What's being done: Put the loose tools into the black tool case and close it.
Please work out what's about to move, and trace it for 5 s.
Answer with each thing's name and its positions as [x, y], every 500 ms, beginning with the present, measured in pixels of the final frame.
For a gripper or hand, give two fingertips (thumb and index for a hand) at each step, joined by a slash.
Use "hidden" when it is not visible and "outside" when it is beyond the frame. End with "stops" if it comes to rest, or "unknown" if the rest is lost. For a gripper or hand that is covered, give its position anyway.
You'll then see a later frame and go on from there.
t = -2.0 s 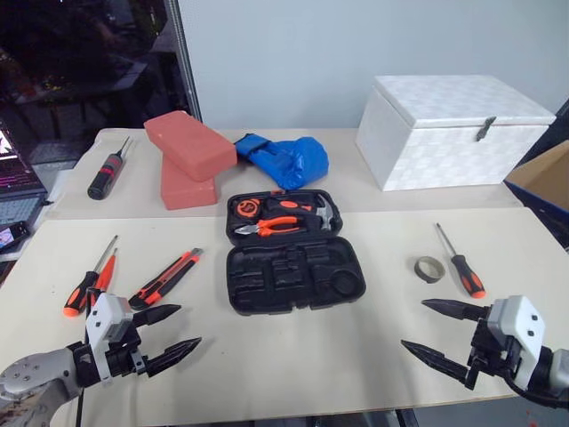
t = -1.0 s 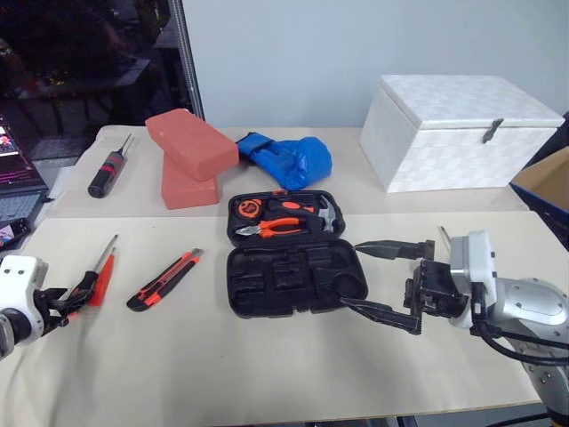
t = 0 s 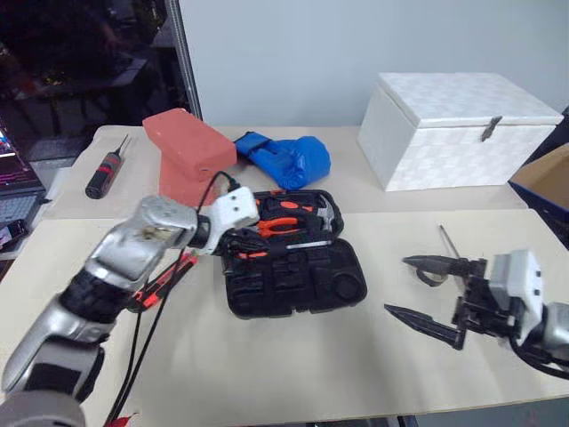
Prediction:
black and orange screwdriver: [279, 249] [278, 254] [277, 256] [279, 257] [276, 257] [273, 258] [269, 257] [283, 257] [277, 261] stops
black and orange screwdriver: [466, 267] [467, 268] [466, 269] [465, 270] [456, 258] [437, 234] [377, 214] [311, 260] [311, 268] stops
orange voltage tester pen: hidden hidden hidden [121, 280] [115, 283] [111, 285] [105, 286] [112, 279] stops
roll of black tape: [432, 272] [433, 273] [432, 274] [432, 274] [430, 271] [426, 269] [420, 268] [441, 277] [435, 274] hidden hidden
left gripper: [262, 244]/[269, 249] [267, 243]/[273, 250] [278, 241]/[282, 247] [281, 253]/[286, 257] [284, 252]/[291, 263] [277, 250]/[291, 276] [249, 252]/[272, 288] [214, 265]/[235, 302] [217, 260]/[240, 296] [165, 262]/[195, 287] [113, 265]/[150, 277]
right gripper: [402, 260]/[384, 306] [413, 262]/[391, 307] [415, 259]/[389, 302] [422, 264]/[394, 300] [447, 261]/[417, 285] [446, 241]/[426, 258] [395, 217]/[388, 231] [327, 255]/[325, 264] [328, 260]/[325, 270] [318, 260]/[316, 283] [309, 260]/[307, 296]
human hand on the left: outside [17, 226]/[28, 232] [18, 232]/[26, 237] [18, 239]/[21, 245] [7, 242]/[12, 247] outside outside [7, 242]/[7, 259] outside outside outside

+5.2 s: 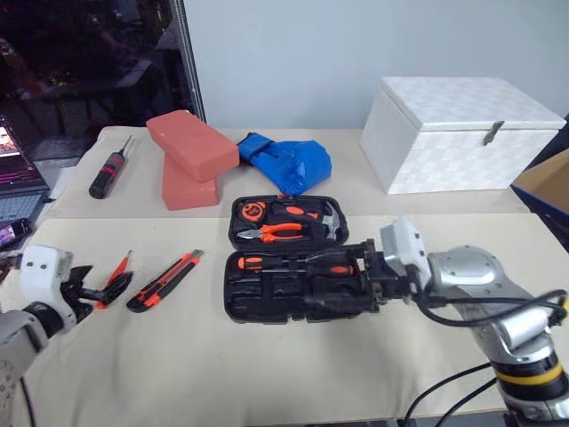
orange voltage tester pen: [115, 281] [118, 279] [120, 279] [121, 278] [166, 262] [253, 257] [269, 278] stops
left gripper: [92, 266]/[132, 273] [137, 251]/[158, 258] [168, 232]/[183, 240] [114, 284]/[129, 280] [154, 266]/[164, 271] [237, 256]/[243, 267] [258, 268]/[264, 278] [265, 258]/[270, 269] [269, 257]/[274, 266] [269, 274]/[274, 279] [238, 253]/[248, 261]
right gripper: [305, 260]/[303, 301] [331, 256]/[323, 311] [348, 253]/[334, 307] [321, 241]/[313, 299] [318, 245]/[312, 299] [346, 256]/[336, 308] [363, 263]/[350, 314] [362, 261]/[348, 312] stops

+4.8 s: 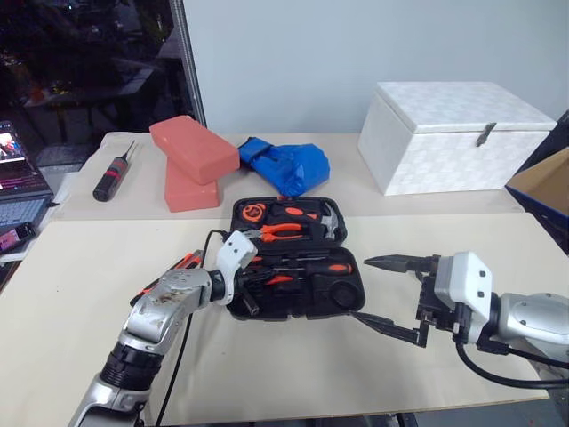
orange and black utility knife: [166, 280] [168, 280] [171, 281] [185, 281] [195, 275] [229, 265] [256, 282] [283, 299] [281, 302] [284, 302] [287, 304]
roll of black tape: [430, 273] hidden hidden hidden hidden [441, 278] [437, 276] [434, 275] [435, 276] [436, 277] [440, 279]
left gripper: [270, 270]/[275, 275] [188, 228]/[209, 240] [169, 269]/[178, 277] [182, 269]/[191, 280] [192, 265]/[203, 282] [226, 258]/[231, 281] [249, 277]/[254, 296] [271, 295]/[276, 310] [280, 261]/[284, 282] [284, 293]/[289, 296] [294, 294]/[299, 298]
right gripper: [364, 262]/[349, 312] [353, 256]/[339, 309] [352, 254]/[340, 308] [356, 258]/[343, 310] [360, 260]/[347, 311] [372, 265]/[358, 317] [386, 267]/[377, 321] [400, 269]/[397, 325] [397, 270]/[394, 326] [394, 272]/[390, 327] [401, 271]/[390, 324]

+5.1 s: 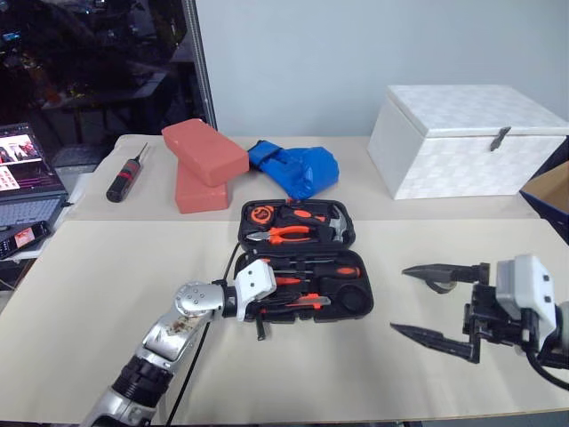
black tool case: [300, 262] [293, 261] [297, 260] [292, 260] [299, 260] [298, 263] [295, 261] [294, 261] [291, 264] [287, 272] [286, 298]
black and orange screwdriver: [287, 262] [278, 261] [282, 261] [276, 261] [283, 261] [283, 264] [280, 262] [278, 262] [276, 265] [272, 271] [274, 277]
black and orange screwdriver: [319, 272] [311, 269] [315, 271] [310, 268] [317, 271] [316, 275] [314, 273] [312, 273] [309, 276] [305, 286] [307, 296]
orange voltage tester pen: [276, 281] [268, 281] [270, 282] [265, 282] [271, 282] [269, 285] [268, 282] [266, 283] [263, 285] [256, 290] [254, 295]
orange and black utility knife: [288, 304] [281, 302] [284, 304] [279, 303] [286, 304] [283, 308] [280, 305] [279, 306] [275, 309] [266, 317] [264, 326]
roll of black tape: [441, 279] [431, 274] [431, 271] [393, 267] [356, 293] [352, 304] [348, 303] [347, 303] [343, 307] [334, 321] [333, 335]
left gripper: [296, 294]/[300, 298] [300, 266]/[308, 304] [301, 264]/[312, 300] [278, 274]/[288, 312] [270, 276]/[281, 312] [266, 274]/[273, 310] [241, 221]/[253, 232] [243, 216]/[248, 223] [232, 222]/[236, 232] [217, 242]/[223, 256] [183, 289]/[188, 315]
right gripper: [402, 271]/[389, 324] [446, 271]/[423, 294] [429, 266]/[419, 277] [388, 268]/[382, 277] [352, 293]/[346, 308] [345, 292]/[342, 323] [338, 221]/[332, 235] [339, 215]/[340, 221] [346, 222]/[347, 228] [357, 243]/[358, 250] [374, 308]/[370, 320]

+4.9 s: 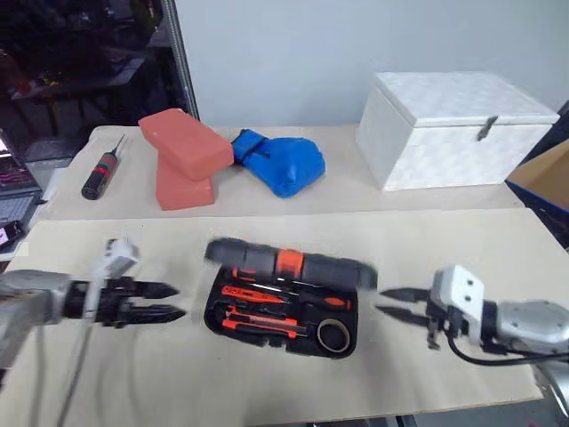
black tool case: [286, 295] [285, 308] [280, 288] [273, 264] [269, 249] stops
left gripper: [180, 291]/[187, 313] [197, 282]/[191, 323] [219, 281]/[217, 307] [239, 271]/[241, 282] [251, 264]/[255, 268] stops
right gripper: [379, 293]/[374, 307] [356, 367]/[354, 372] [335, 334]/[330, 343] [321, 292]/[310, 304] [310, 266]/[294, 279] [300, 270]/[283, 282] [300, 267]/[282, 279] [299, 265]/[280, 281] [303, 267]/[285, 285] [295, 275]/[293, 278] [292, 270]/[289, 273]

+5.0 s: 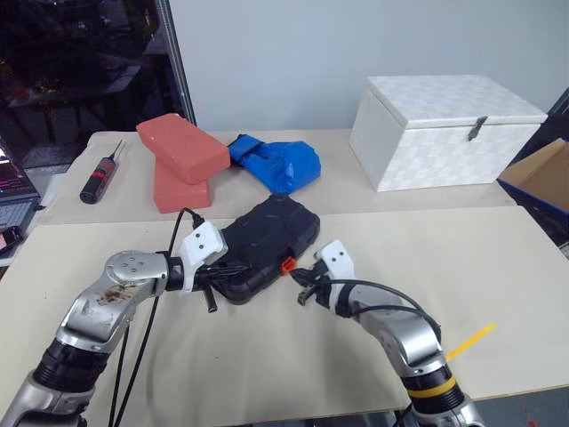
right gripper: [292, 270]/[289, 273] [294, 269]/[287, 275] [295, 269]/[285, 278] [297, 267]/[283, 278] [297, 264]/[282, 274] [296, 264]/[283, 274] [298, 264]/[284, 274] [299, 263]/[285, 273] [295, 258]/[282, 268] [300, 248]/[282, 266] [291, 261]/[288, 264]

